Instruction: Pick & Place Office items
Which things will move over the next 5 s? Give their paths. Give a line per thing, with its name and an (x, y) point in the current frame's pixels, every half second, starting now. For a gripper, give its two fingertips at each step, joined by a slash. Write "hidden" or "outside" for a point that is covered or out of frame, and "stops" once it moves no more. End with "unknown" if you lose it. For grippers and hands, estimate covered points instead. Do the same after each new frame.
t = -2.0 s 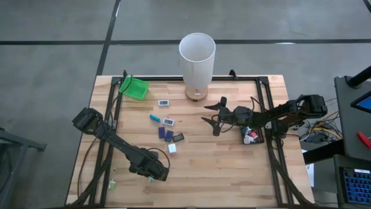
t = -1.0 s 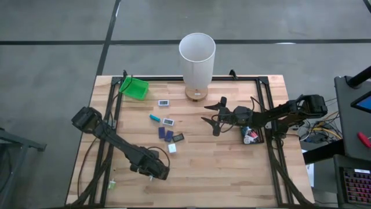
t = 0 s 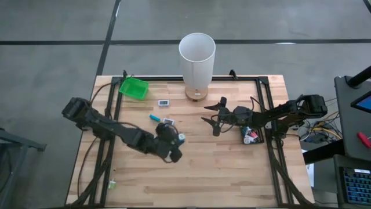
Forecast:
teal and white stamp: (181, 138) (190, 131) (194, 131) (197, 131) (199, 132) (199, 131) (200, 132) stops
robot's left gripper: (181, 135)/(185, 140) (194, 129)/(195, 135) (195, 129)/(195, 135) (198, 130)/(198, 135) (200, 130)/(201, 136) (201, 130)/(201, 136) (201, 130)/(201, 136) (200, 129)/(201, 137) (201, 127)/(201, 135) (186, 119)/(185, 129) (173, 117)/(172, 127)

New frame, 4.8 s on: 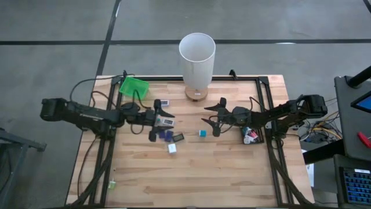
robot's right gripper: (201, 118)/(204, 109) (201, 118)/(204, 109) (201, 118)/(204, 109) (202, 127)/(203, 118) (203, 137)/(203, 127) (199, 140)/(200, 130) (201, 138)/(202, 128) (201, 138)/(202, 129) (201, 136)/(201, 131) (200, 135)/(201, 130) (213, 126)/(215, 122)

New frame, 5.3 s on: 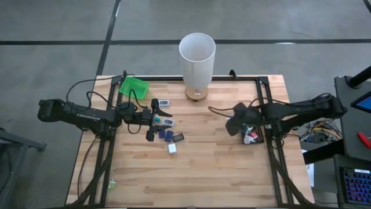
robot's right gripper: (230, 122)/(234, 120) (244, 127)/(249, 126) (250, 129)/(255, 129) (249, 128)/(256, 128) (243, 117)/(251, 115) (222, 112)/(228, 106) (211, 110)/(215, 103) stops

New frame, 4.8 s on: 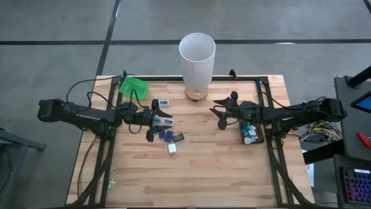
robot's left gripper: (173, 118)/(171, 127) (171, 115)/(171, 123) (158, 120)/(163, 127) (138, 147)/(143, 152) (111, 173)/(119, 176) (115, 176)/(118, 184) (123, 170)/(127, 177) (150, 154)/(151, 165) (147, 170)/(142, 181) (136, 176)/(126, 182) (128, 175)/(119, 180)

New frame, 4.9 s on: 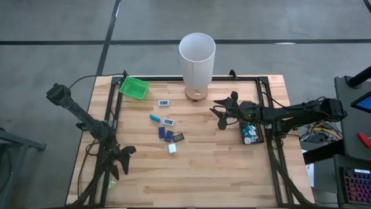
robot's left gripper: (127, 176)/(118, 180) (137, 171)/(127, 178) (133, 177)/(124, 181) (136, 182)/(125, 187) (146, 178)/(140, 185) (140, 186)/(138, 192) (141, 191)/(139, 198) (140, 192)/(137, 200) (139, 195)/(135, 203) (132, 199)/(128, 207) (129, 190)/(127, 198)

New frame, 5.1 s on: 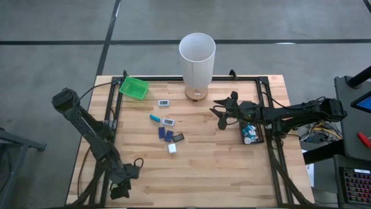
robot's left gripper: (130, 190)/(128, 198) (134, 192)/(131, 200) (133, 187)/(130, 196) (126, 178)/(125, 187) (114, 181)/(112, 191) (117, 178)/(114, 188) (123, 174)/(121, 185) (115, 174)/(113, 186) (115, 177)/(113, 189) stops

